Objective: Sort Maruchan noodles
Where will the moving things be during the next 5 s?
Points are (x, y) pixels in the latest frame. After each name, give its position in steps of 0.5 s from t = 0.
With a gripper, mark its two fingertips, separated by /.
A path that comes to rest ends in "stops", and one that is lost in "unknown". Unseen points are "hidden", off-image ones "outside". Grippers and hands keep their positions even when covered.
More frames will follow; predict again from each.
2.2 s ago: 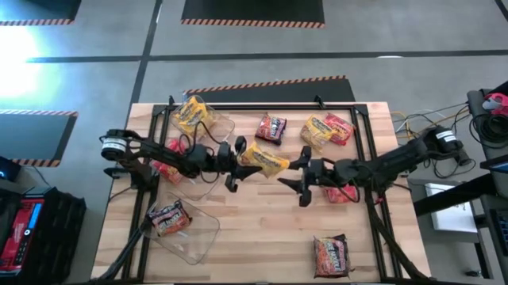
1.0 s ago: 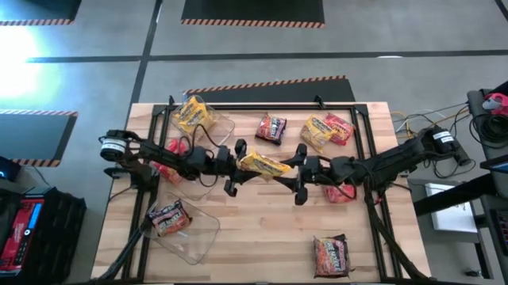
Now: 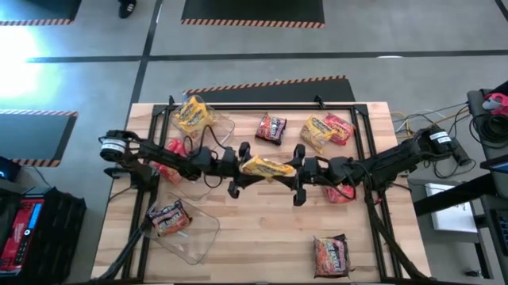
yellow noodle packet: (268, 168) (275, 165) (277, 174) (270, 177) (258, 177) (257, 174) (258, 171) (258, 154) (242, 129) (220, 119) (210, 122)
robot's left gripper: (268, 166)/(266, 176) (264, 157)/(263, 171) (257, 160)/(256, 175) (265, 166)/(263, 180) (265, 169)/(263, 182) (260, 168)/(261, 177) (260, 171)/(260, 177) (257, 157)/(257, 163) (235, 121)/(238, 125) (215, 119)/(219, 122) (204, 129)/(208, 132)
robot's right gripper: (273, 174)/(273, 168) (280, 168)/(281, 162) (287, 184)/(287, 179) (280, 179)/(280, 173) (266, 177)/(266, 171) (267, 178)/(267, 172) (277, 184)/(278, 174) (294, 182)/(296, 171) (306, 184)/(310, 174) stops

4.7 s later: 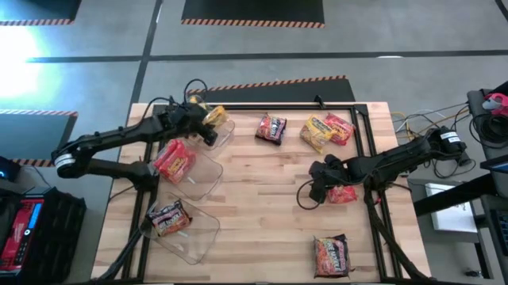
yellow noodle packet: (212, 120) (208, 123) (205, 127) (204, 128) (204, 127) (204, 126) (202, 125) (199, 126) (198, 127) stops
robot's left gripper: (209, 122)/(213, 125) (202, 133)/(206, 135) (202, 136)/(207, 138) (203, 138)/(208, 140) (205, 139)/(209, 141) (200, 134)/(205, 136) (199, 132)/(204, 135) (195, 129)/(201, 132) (193, 125)/(198, 129) (188, 120)/(194, 123) (193, 116)/(199, 119)

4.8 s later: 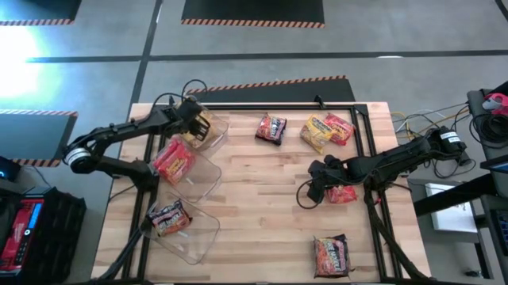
robot's left gripper: (190, 120)/(196, 124) (213, 121)/(218, 125) (242, 150)/(246, 156) (257, 171)/(261, 177) (259, 173)/(262, 180) (262, 174)/(265, 181) stops
robot's right gripper: (307, 184)/(312, 176) (307, 184)/(312, 176) (307, 184)/(312, 176) (307, 184)/(312, 176) (304, 184)/(308, 176) (303, 185)/(309, 178) (303, 182)/(309, 175) (303, 187)/(310, 181) (308, 195)/(314, 189) (334, 189)/(341, 182) (335, 193)/(342, 186)

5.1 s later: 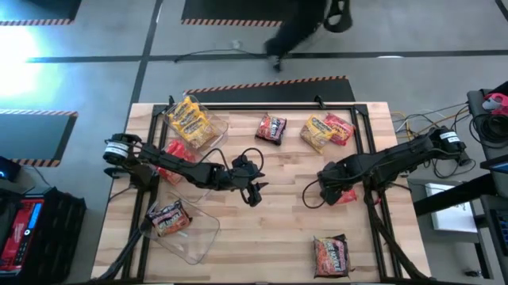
red noodle packet: (340, 187) (319, 186) (302, 186) (302, 186) (302, 186) (302, 185) (299, 181) stops
robot's left gripper: (265, 176)/(268, 182) (266, 175)/(269, 182) (268, 175)/(271, 181) (284, 187)/(286, 191) (280, 189)/(283, 191) (284, 185)/(287, 187) (281, 177)/(285, 179) (279, 168)/(284, 169) (279, 168)/(284, 169) (280, 174)/(284, 174) (288, 183)/(293, 183)
robot's right gripper: (333, 194)/(341, 187) (317, 196)/(323, 190) (306, 199)/(311, 192) (318, 200)/(325, 193) (314, 204)/(320, 199) (310, 201)/(314, 198) (308, 193)/(313, 189) stops

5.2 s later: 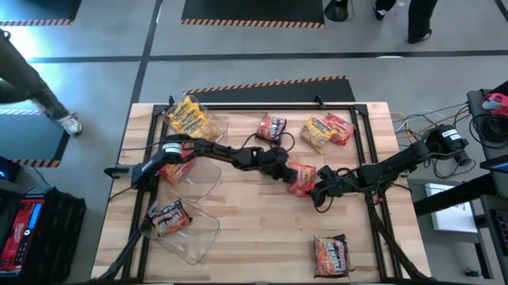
red noodle packet: (302, 180) (301, 180) (300, 180) (300, 180) (298, 180) (294, 178) (294, 179) (294, 179) (291, 176) (288, 172) (286, 167)
robot's left gripper: (290, 180)/(295, 182) (289, 178)/(294, 181) (284, 171)/(288, 175) (284, 167)/(287, 171) (285, 166)/(287, 171) (284, 166)/(286, 171) (292, 180)/(292, 184) (287, 180)/(289, 185) (281, 178)/(282, 184) (276, 172)/(276, 176) (274, 167)/(274, 171)
robot's right gripper: (309, 193)/(315, 187) (311, 194)/(316, 188) (311, 194)/(317, 189) (310, 197)/(315, 192) (304, 199)/(309, 194) (301, 199)/(306, 194) (301, 200)/(306, 194) (301, 202)/(307, 196) (301, 205)/(307, 199) (294, 194)/(299, 190) (301, 178)/(306, 178)

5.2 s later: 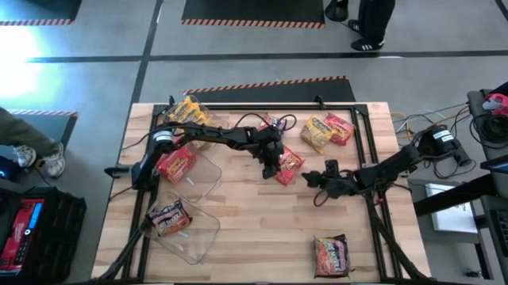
red noodle packet: (286, 165) (286, 169) (285, 174) (285, 175) (285, 176) (284, 176) (282, 177) (277, 175) (274, 177) (272, 181) (271, 182)
robot's left gripper: (274, 168)/(274, 171) (275, 174)/(275, 177) (274, 180)/(275, 182) (274, 181)/(274, 183) (275, 182)/(275, 184) (275, 182)/(275, 185) (275, 181)/(276, 184) (275, 169)/(276, 172) (272, 164)/(272, 166) (266, 162)/(266, 166) (265, 161)/(265, 169)
robot's right gripper: (302, 174)/(307, 174) (299, 171)/(306, 170) (293, 171)/(300, 170) (289, 172)/(296, 170) (288, 171)/(294, 169) (285, 172)/(291, 170) (286, 173)/(289, 171) (284, 174)/(286, 173) (283, 172)/(284, 171) (281, 176)/(281, 176) (276, 175)/(276, 175)

